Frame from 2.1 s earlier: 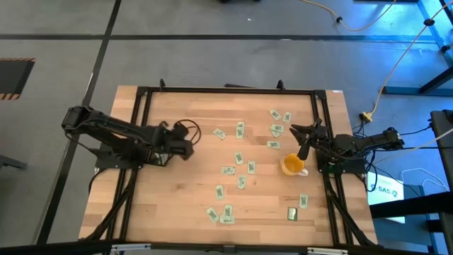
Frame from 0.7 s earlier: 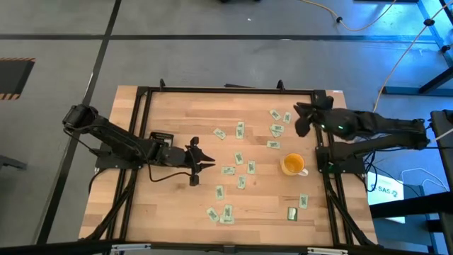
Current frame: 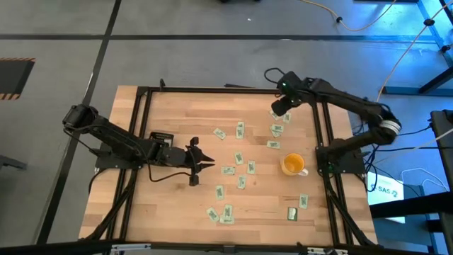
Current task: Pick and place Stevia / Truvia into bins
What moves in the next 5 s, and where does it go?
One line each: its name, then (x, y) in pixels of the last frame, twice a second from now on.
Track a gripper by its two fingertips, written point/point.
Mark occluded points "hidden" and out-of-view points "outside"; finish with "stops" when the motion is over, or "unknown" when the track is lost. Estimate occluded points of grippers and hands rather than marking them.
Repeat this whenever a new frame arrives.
green sweetener packet: (287, 118) (287, 118) (287, 118) hidden hidden hidden hidden (236, 166) (233, 168) (229, 169) (226, 171)
robot's left gripper: (214, 161)/(215, 164) (214, 160)/(214, 163) (213, 161)/(214, 164) (213, 161)/(213, 164) (213, 161)/(213, 164) (213, 161)/(213, 163) (213, 159)/(213, 161) (215, 162)/(215, 165) (218, 172)/(217, 176) stops
robot's right gripper: (284, 104)/(287, 102) (287, 111)/(290, 109) (285, 116)/(288, 114) (285, 121)/(288, 119) (286, 120)/(287, 120) (286, 119)/(286, 119) (270, 120)/(270, 120) (241, 160)/(241, 160) (231, 176)/(231, 176) stops

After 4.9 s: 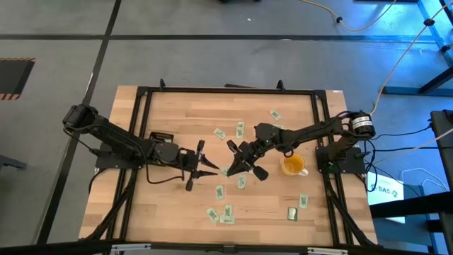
green sweetener packet: (226, 171) (225, 170) (224, 170) (224, 170) (219, 166) (195, 142) hidden hidden hidden hidden hidden
robot's left gripper: (219, 169)/(218, 174) (220, 169)/(218, 173) (219, 169)/(219, 172) (219, 171)/(219, 171) (216, 165)/(216, 165) (191, 144)/(191, 144) (168, 137)/(168, 137) (158, 143)/(158, 143) (157, 145)/(157, 145) (155, 145)/(157, 147) (161, 147)/(164, 150)
robot's right gripper: (228, 176)/(228, 176) (226, 174)/(226, 174) (226, 174)/(226, 174) (226, 175)/(226, 174) (228, 172)/(225, 167) (227, 165)/(225, 160) stops

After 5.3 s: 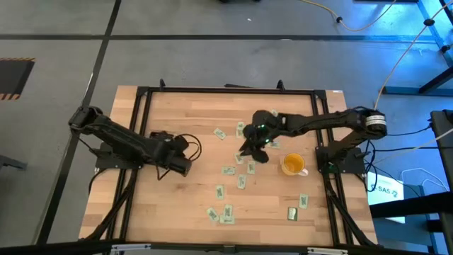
green sweetener packet: (275, 115) hidden hidden hidden hidden hidden hidden (232, 163) (230, 168) stops
robot's left gripper: (179, 147)/(182, 151) (209, 161)/(209, 165) (211, 155)/(212, 159) (211, 155)/(212, 159) (211, 155)/(212, 159) (210, 154)/(211, 158) (211, 152)/(212, 156) (220, 160)/(219, 165) (223, 163)/(222, 170) (225, 162)/(223, 169) (224, 165)/(224, 165)
robot's right gripper: (241, 155)/(240, 151) (258, 132)/(260, 128) (268, 122)/(271, 119) (271, 118)/(275, 116) (275, 119)/(277, 118) (274, 118)/(274, 118) (244, 141)/(244, 141) (234, 169)/(234, 169) (232, 168)/(232, 168) (230, 166)/(230, 166) (229, 164)/(229, 164)

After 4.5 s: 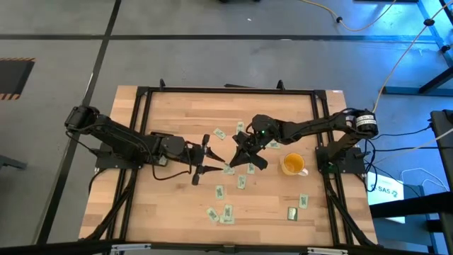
robot's left gripper: (225, 162)/(223, 169) (224, 165)/(224, 165) (223, 163)/(223, 163) (201, 142)/(201, 142) (180, 139)/(180, 139) (161, 141)/(161, 141) (159, 144)/(159, 144) (161, 147)/(161, 148) (161, 149)/(163, 150) (184, 148)/(186, 150) (199, 149)/(200, 151)
robot's right gripper: (230, 166)/(230, 166) (229, 164)/(229, 164) (232, 160)/(230, 157) (235, 154)/(234, 151) (235, 154)/(234, 151) (235, 154)/(234, 151) (235, 154)/(234, 151) (235, 154)/(234, 151) (236, 155)/(235, 151) (242, 149)/(242, 146) (257, 129)/(259, 125)

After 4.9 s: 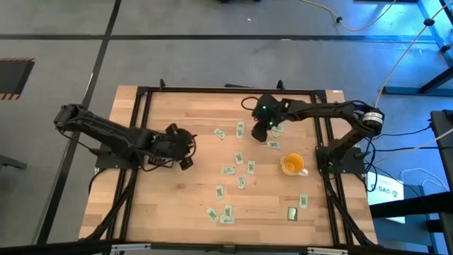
green sweetener packet: (277, 128) hidden (277, 128) hidden hidden hidden hidden hidden hidden hidden (245, 142)
robot's left gripper: (194, 144)/(195, 146) (206, 151)/(206, 153) (205, 146)/(206, 148) (205, 147)/(205, 150) (205, 147)/(205, 150) (205, 147)/(205, 150) (204, 148)/(205, 150) (204, 148)/(205, 150) (204, 147)/(205, 150) (204, 148)/(204, 150) (208, 154)/(207, 157)
robot's right gripper: (252, 132)/(254, 128) (266, 132)/(268, 129) (275, 124)/(278, 122) (279, 127)/(280, 125) (278, 127)/(280, 125) (277, 127)/(281, 124) (280, 130)/(284, 128) (281, 129)/(281, 129) (280, 127)/(280, 127) (271, 124)/(271, 124) (240, 148)/(240, 148)

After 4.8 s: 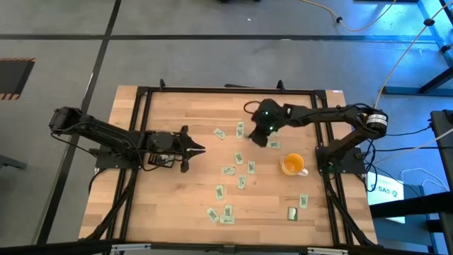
green sweetener packet: (247, 137) (241, 150) (236, 162) (236, 162) (236, 163) (225, 156) (214, 150) hidden hidden hidden hidden
robot's left gripper: (205, 149)/(205, 152) (216, 154)/(215, 161) (232, 159)/(231, 167) (235, 160)/(233, 167) (235, 163)/(234, 164) (234, 164)/(234, 164) (221, 150)/(221, 150) (192, 141)/(192, 141) (177, 138)/(177, 138) (166, 141)/(166, 141) (165, 145)/(165, 145)
robot's right gripper: (248, 138)/(248, 138) (237, 162)/(237, 162) (237, 164)/(237, 164) (238, 164)/(238, 164) (237, 163)/(237, 163) (237, 163)/(237, 162) (246, 141)/(246, 140) (248, 137)/(248, 137) stops

